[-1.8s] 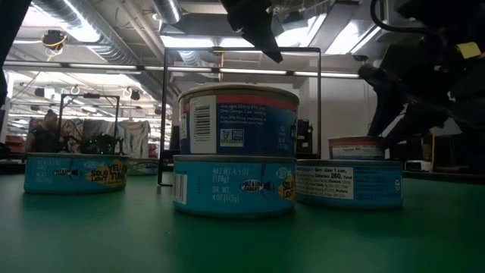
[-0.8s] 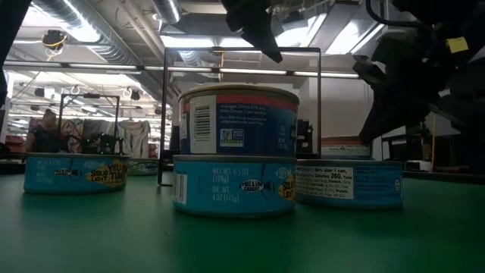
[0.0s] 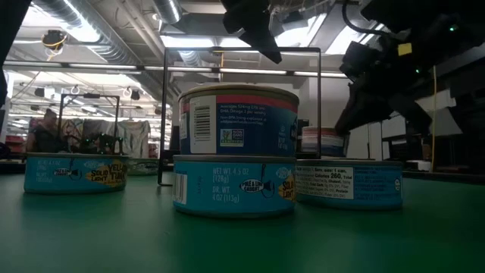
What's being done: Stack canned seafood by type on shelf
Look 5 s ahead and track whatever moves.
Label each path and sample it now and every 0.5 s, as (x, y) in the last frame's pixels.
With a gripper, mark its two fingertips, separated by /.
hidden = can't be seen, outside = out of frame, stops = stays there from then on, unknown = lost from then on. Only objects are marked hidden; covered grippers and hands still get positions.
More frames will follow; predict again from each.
navy can with pink stripe: (324, 143) (313, 136) (302, 129) (291, 127) (291, 133) (312, 153) (317, 158) stops
robot's left gripper: (280, 58)/(279, 61) (279, 58)/(277, 63) (277, 59)/(275, 65) (277, 59)/(275, 65) (278, 59)/(275, 65) (276, 61)/(273, 67) (266, 69)/(262, 75) stops
robot's right gripper: (338, 123)/(338, 123) (324, 114)/(324, 114) (316, 108)/(316, 108) (305, 102)/(305, 102) (297, 100)/(297, 100) (288, 87)/(288, 87) (296, 77)/(299, 75) (305, 91)/(322, 96) (305, 117)/(323, 117) (306, 126)/(327, 128) (308, 145)/(329, 144)

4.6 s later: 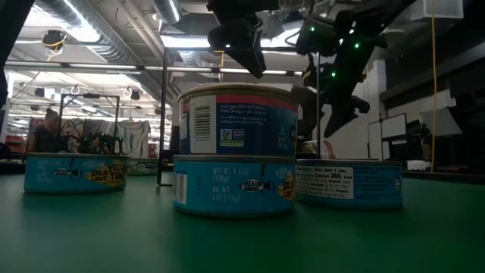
navy can with pink stripe: (317, 158) (317, 158) (317, 158) (313, 143) (297, 116) hidden hidden hidden hidden hidden hidden
robot's left gripper: (264, 71)/(260, 77) (264, 71)/(260, 77) (264, 71)/(260, 77) (266, 67)/(260, 74) (237, 56)/(232, 59) (213, 59)/(212, 60) (208, 70)/(206, 72) stops
robot's right gripper: (306, 131)/(328, 133) (308, 145)/(329, 144) (313, 145)/(323, 144) (312, 133)/(320, 131) (297, 98)/(301, 96) (281, 91)/(280, 87) (273, 103)/(269, 96) (274, 109)/(269, 101) (274, 117)/(267, 105) (278, 120)/(268, 108) (284, 115)/(274, 102)

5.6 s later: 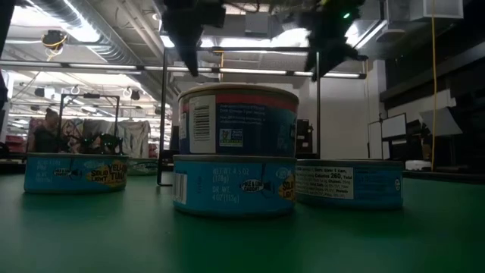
green seafood can: (140, 167) (140, 167) (140, 167) (140, 167) (140, 167) (156, 163) (182, 146) hidden hidden hidden hidden
robot's left gripper: (194, 79)/(193, 77) (159, 131)/(157, 134) (153, 154)/(153, 159) (141, 164)/(141, 170) (142, 166)/(142, 167) (158, 159)/(158, 159) (187, 136)/(187, 136) (209, 122)/(209, 122) (218, 132)/(218, 132) (230, 132)/(230, 134) (235, 113)/(235, 115)
robot's right gripper: (316, 73)/(310, 65) (349, 62)/(345, 59) (352, 98)/(348, 93) (344, 99)/(340, 95) (341, 97)/(338, 94) (341, 98)/(338, 94) (341, 98)/(338, 94) (342, 98)/(338, 94) (342, 98)/(338, 94) (344, 99)/(340, 96) (372, 114)/(362, 109)

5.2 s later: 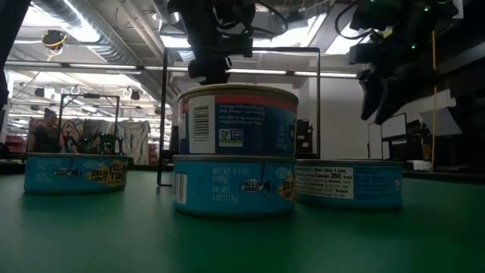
navy can with pink stripe: hidden hidden hidden hidden hidden hidden (330, 153) (321, 137) (309, 113) (290, 97) (271, 96)
robot's left gripper: (228, 110)/(227, 112) (220, 112)/(219, 114) (221, 112)/(219, 114) (221, 112)/(219, 114) (221, 112)/(219, 114) (217, 113)/(215, 115) stops
robot's right gripper: (380, 117)/(367, 114) (379, 150)/(366, 143) (383, 166)/(370, 157) (374, 161)/(371, 159) (372, 159)/(371, 159) (359, 151)/(359, 151) (343, 136)/(343, 136) (331, 117)/(331, 117) (321, 91)/(321, 91) (301, 76)/(301, 76) (284, 74)/(284, 74)

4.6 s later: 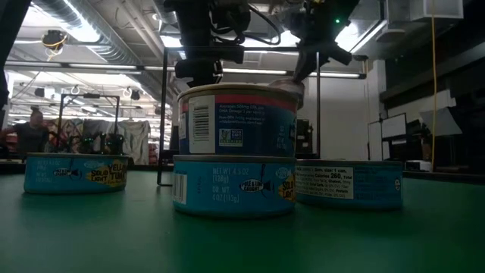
navy can with pink stripe: (286, 94) (268, 97) hidden hidden hidden hidden hidden hidden hidden hidden hidden
teal yellowfin tuna can: (76, 173) (76, 173) (76, 173) (76, 173) (76, 173) (76, 173) (76, 173) (76, 173) (76, 173) (78, 173) (86, 165)
robot's left gripper: (214, 113)/(212, 115) (214, 114)/(212, 115) (214, 114)/(212, 115) (203, 99)/(200, 99) (164, 58)/(162, 54) (127, 6)/outside (102, 68)/(87, 57) (92, 119)/(69, 122) (65, 163)/(47, 176) (59, 169)/(54, 173) (74, 152)/(74, 152)
robot's right gripper: (297, 74)/(297, 74) (281, 79)/(281, 79) (278, 83)/(278, 83) (288, 81)/(288, 81) (310, 63)/(310, 63) (325, 68)/(325, 68) (331, 71)/(331, 71) (332, 72)/(332, 71) (335, 73)/(335, 73) stops

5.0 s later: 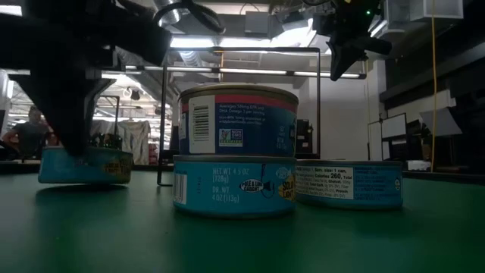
teal yellowfin tuna can: (86, 165) (81, 156) (97, 127) (120, 97) (154, 96) (176, 103) (194, 108) (192, 104) (189, 88) hidden hidden
robot's left gripper: (74, 152)/(74, 152) (69, 145)/(69, 145) (85, 110)/(85, 110) (115, 80)/(115, 80) (145, 86)/(145, 86) (176, 95)/(176, 95) (188, 97)/(188, 97) (180, 98)/(180, 98) (178, 74)/(178, 74) (181, 87)/(181, 87) (193, 114)/(193, 114)

